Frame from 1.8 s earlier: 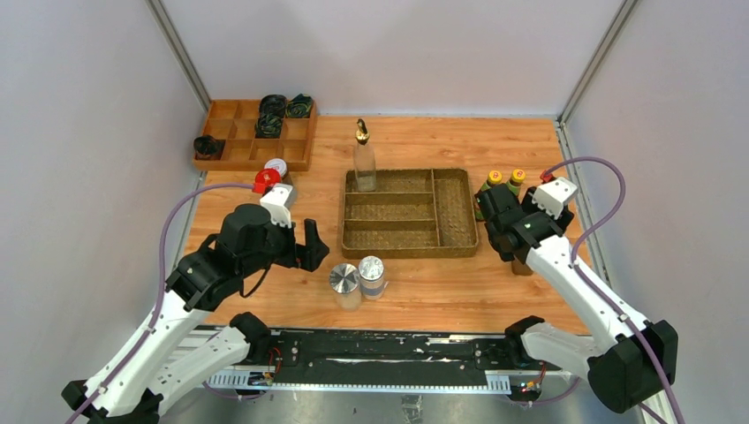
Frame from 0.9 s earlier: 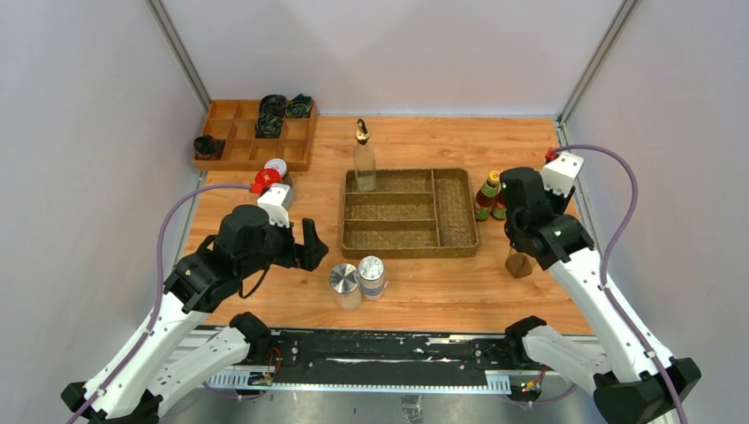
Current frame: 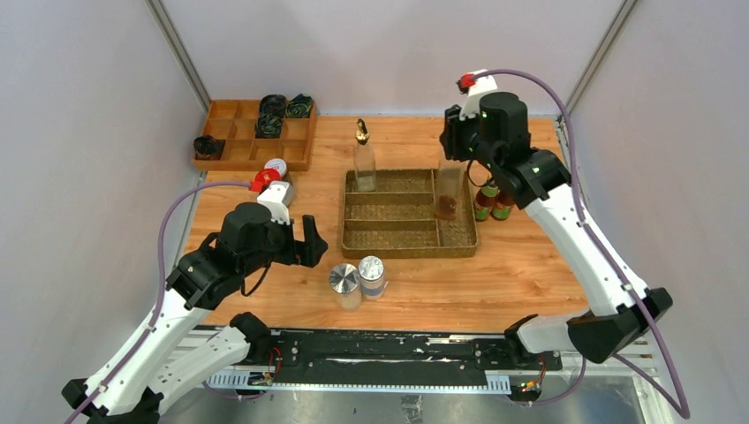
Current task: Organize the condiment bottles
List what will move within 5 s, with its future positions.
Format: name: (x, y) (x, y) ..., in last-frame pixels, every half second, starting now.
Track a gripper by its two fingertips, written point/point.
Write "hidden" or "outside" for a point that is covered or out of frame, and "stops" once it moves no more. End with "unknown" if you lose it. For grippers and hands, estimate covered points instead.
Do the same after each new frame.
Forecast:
clear glass bottle with gold spout: (449, 183) (415, 164) (400, 156) (399, 158) stops
robot's left gripper: (293, 237)/(327, 244) (294, 234)/(328, 241) (295, 234)/(330, 241) (297, 234)/(331, 241) (298, 234)/(332, 240) (298, 233)/(332, 239) (296, 232)/(330, 237) (297, 228)/(332, 234) (289, 242)/(322, 246) (282, 255)/(313, 259) (290, 244)/(323, 247)
robot's right gripper: (442, 136)/(455, 133) (400, 130)/(411, 124) (386, 127)/(397, 121) (385, 138)/(396, 132) (386, 143)/(396, 138) (381, 149)/(407, 136) (401, 150)/(435, 136) (446, 192)/(482, 179) (471, 221)/(510, 215) (473, 234)/(511, 229) (487, 220)/(527, 222)

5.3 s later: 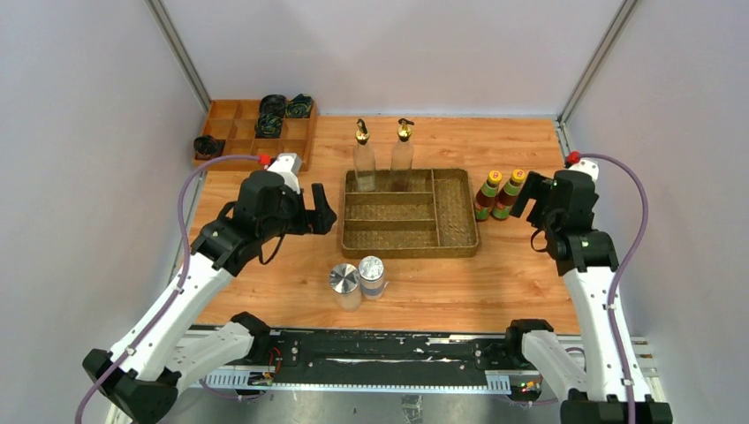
yellow-capped sauce bottle: (508, 194) (508, 194) (508, 194) (511, 194) (518, 203) (520, 208) (519, 209) (518, 210) (518, 209) (520, 211) (520, 215)
robot's left gripper: (301, 213)/(335, 215) (280, 199)/(314, 197) (283, 199)/(315, 198) (283, 202)/(315, 201) (284, 203)/(316, 202) (284, 208)/(316, 207) stops
robot's right gripper: (521, 202)/(558, 215) (513, 185)/(544, 196) (512, 177)/(534, 184) (518, 178)/(529, 181) (526, 181)/(534, 184) (526, 188)/(533, 190) (521, 191)/(543, 196) (519, 191)/(539, 197) (522, 189)/(535, 193) (522, 189)/(535, 193) (524, 196)/(537, 200)

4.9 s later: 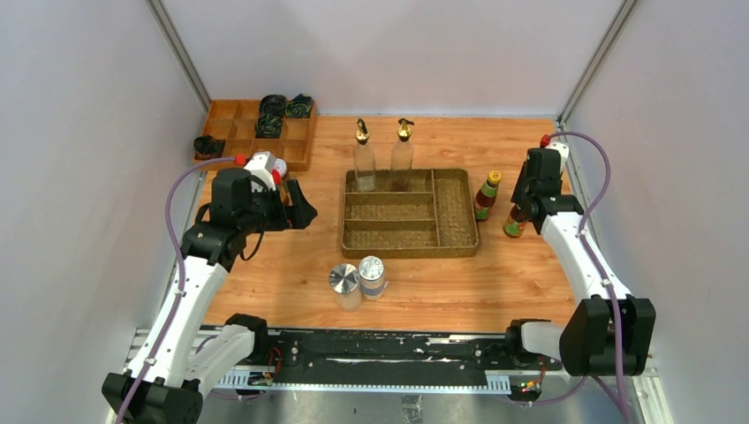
yellow-capped sauce bottle: (521, 213) (519, 220) (506, 214) (475, 198) (455, 175) stops
robot's right gripper: (523, 193)/(537, 197) (526, 204)/(540, 208) (507, 191)/(522, 192) (472, 174)/(486, 173) (451, 152)/(465, 151) (446, 150)/(459, 149) (446, 158)/(458, 157) (450, 158)/(462, 158) (446, 160)/(472, 162) (451, 152)/(479, 153) (488, 185)/(519, 189)

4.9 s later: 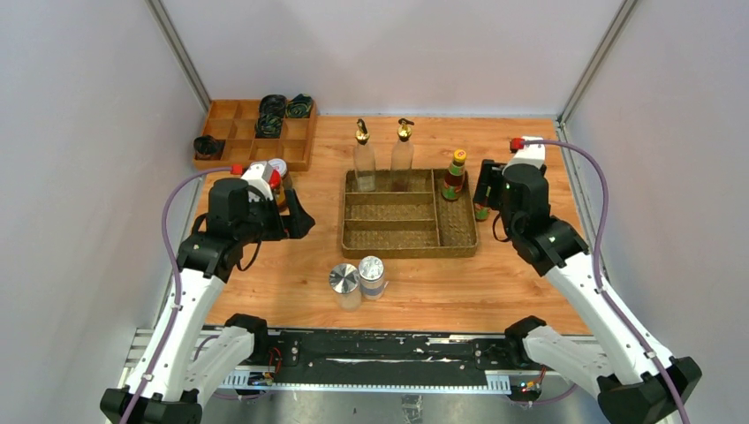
yellow-capped sauce bottle: (487, 196) (487, 196) (487, 196) (489, 197) (502, 205) (521, 216) (504, 223) (484, 207) (474, 191) (466, 192) (457, 200)
robot's right gripper: (481, 179)/(513, 182) (492, 188)/(520, 193) (482, 184)/(507, 188) (487, 183)/(501, 186) (501, 190)/(516, 193) (523, 201)/(539, 205) (505, 208)/(521, 209) (481, 192)/(496, 189) (468, 173)/(484, 169) (460, 180)/(475, 176) (453, 188)/(467, 185)

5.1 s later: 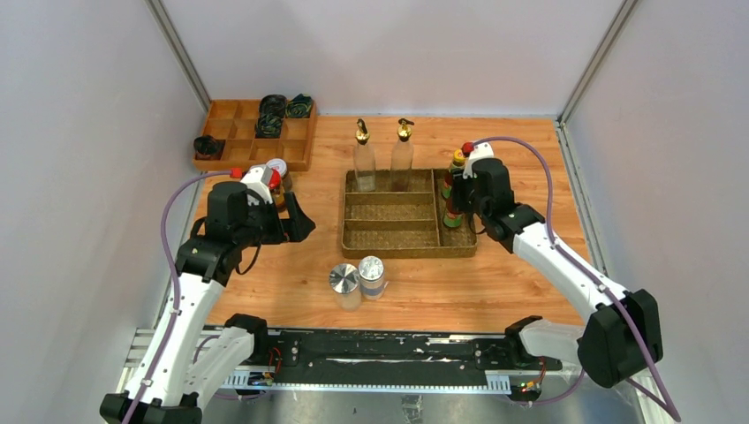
robot's left gripper: (283, 225)/(314, 224) (283, 226)/(314, 224) (283, 226)/(314, 224) (270, 201)/(305, 198) (243, 193)/(278, 184) (242, 193)/(275, 184) (245, 184)/(277, 176) (250, 185)/(278, 179) (256, 184)/(280, 179) (264, 184)/(290, 182) (262, 175)/(289, 172)
robot's right gripper: (452, 191)/(466, 189) (448, 194)/(462, 191) (447, 190)/(477, 186) (466, 196)/(499, 192) (473, 208)/(507, 205) (471, 210)/(505, 206) (469, 214)/(502, 210) stops

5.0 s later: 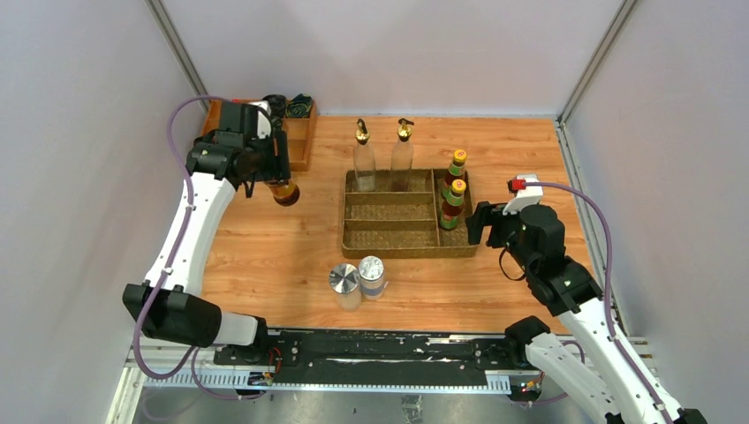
red-lidded sauce jar: (281, 185) (325, 185) (365, 205) (399, 211) (412, 206) (405, 195) (409, 199) stops
robot's left gripper: (262, 174)/(289, 172) (309, 166)/(336, 169) (349, 185)/(375, 194) (397, 196)/(422, 209) (398, 185)/(422, 198) (396, 177)/(419, 189) (395, 190)/(417, 202) (399, 186)/(421, 198) (401, 187)/(422, 199) (401, 186)/(424, 199) (393, 196)/(418, 209)

